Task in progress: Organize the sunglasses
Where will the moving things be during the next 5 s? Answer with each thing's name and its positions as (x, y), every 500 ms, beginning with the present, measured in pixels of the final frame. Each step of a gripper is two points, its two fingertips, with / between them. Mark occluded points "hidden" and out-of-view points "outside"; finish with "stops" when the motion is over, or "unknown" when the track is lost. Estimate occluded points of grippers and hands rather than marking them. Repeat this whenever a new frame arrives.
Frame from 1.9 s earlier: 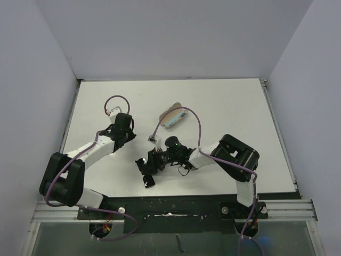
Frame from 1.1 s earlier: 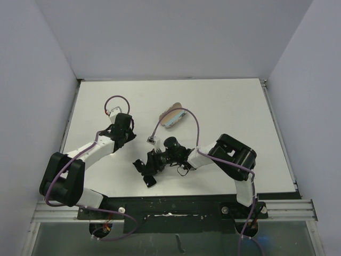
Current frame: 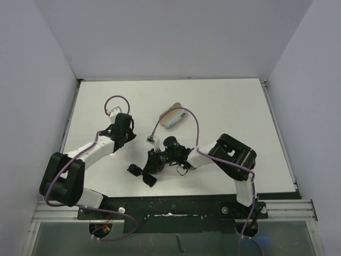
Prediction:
black sunglasses: (142, 175) (142, 175) (142, 175) (142, 175) (141, 175) (141, 172) (150, 166) (168, 142) (180, 130) (187, 124) (188, 119)
robot's left gripper: (129, 135)/(131, 134) (129, 135)/(131, 134) (129, 135)/(130, 134) (128, 137)/(130, 136) (128, 137)/(130, 136) (128, 137)/(130, 136) (128, 137)/(130, 136) (130, 133)/(131, 132) (137, 122)/(138, 122) (146, 110)/(147, 110) (154, 108)/(155, 108)
robot's right gripper: (143, 173)/(144, 172) (141, 172)/(143, 170) (142, 174)/(144, 173) (142, 176)/(143, 175) (142, 177)/(142, 176) (141, 175)/(142, 174) (148, 171)/(149, 171) (168, 144)/(168, 144) (182, 129)/(182, 129) (185, 125)/(186, 125) (186, 120)/(187, 120)

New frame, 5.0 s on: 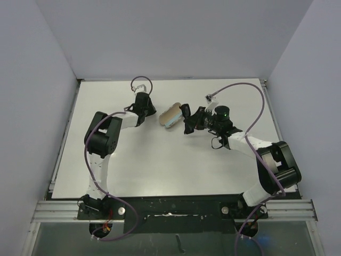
black sunglasses: (188, 119) (189, 118) (188, 116) (186, 111) (184, 110) (182, 111) (182, 113) (182, 114) stops
robot's left gripper: (153, 109)/(154, 108) (163, 111)/(164, 111) (164, 115)/(165, 115) (167, 116)/(168, 116) (167, 116)/(168, 116) (168, 113)/(169, 113) stops
robot's right gripper: (186, 120)/(186, 120) (187, 120)/(188, 120) (186, 117)/(186, 117) (184, 113)/(185, 113) (182, 112)/(182, 112) (181, 113)/(181, 113) (180, 113)/(181, 113) (181, 116)/(181, 116) stops

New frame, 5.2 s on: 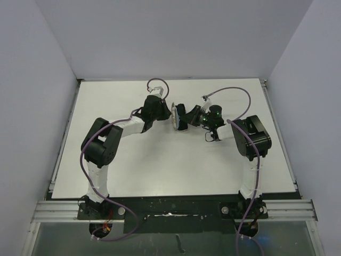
robot's right gripper: (181, 118)/(181, 118) (180, 119)/(180, 119) (180, 119)/(180, 119) (180, 119)/(180, 119) (180, 120)/(181, 121) (181, 117)/(183, 118) (185, 117)/(186, 118) (191, 117)/(191, 117) (189, 119)/(189, 119) (183, 120)/(183, 120) (182, 120)/(182, 120)

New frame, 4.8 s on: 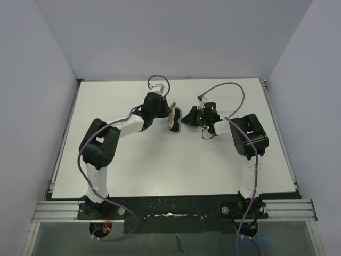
robot's left gripper: (169, 110)/(170, 110) (169, 110)/(170, 110) (170, 110)/(171, 110) (172, 110)/(172, 110) (175, 110)/(175, 110) (175, 110)/(175, 110) (174, 110)/(174, 110) (174, 110)/(174, 110) (175, 111)/(175, 111) (175, 115)/(175, 115) (170, 109)/(172, 109)

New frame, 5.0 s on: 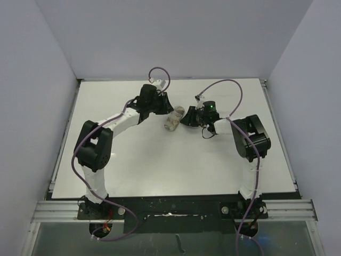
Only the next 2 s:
robot's left gripper: (170, 109)/(172, 109) (151, 115)/(154, 115) (134, 123)/(137, 122) (128, 131)/(135, 129) (125, 133)/(137, 130)
robot's right gripper: (182, 121)/(184, 122) (182, 118)/(190, 117) (185, 118)/(201, 118) (195, 118)/(211, 118) (202, 117)/(220, 119)

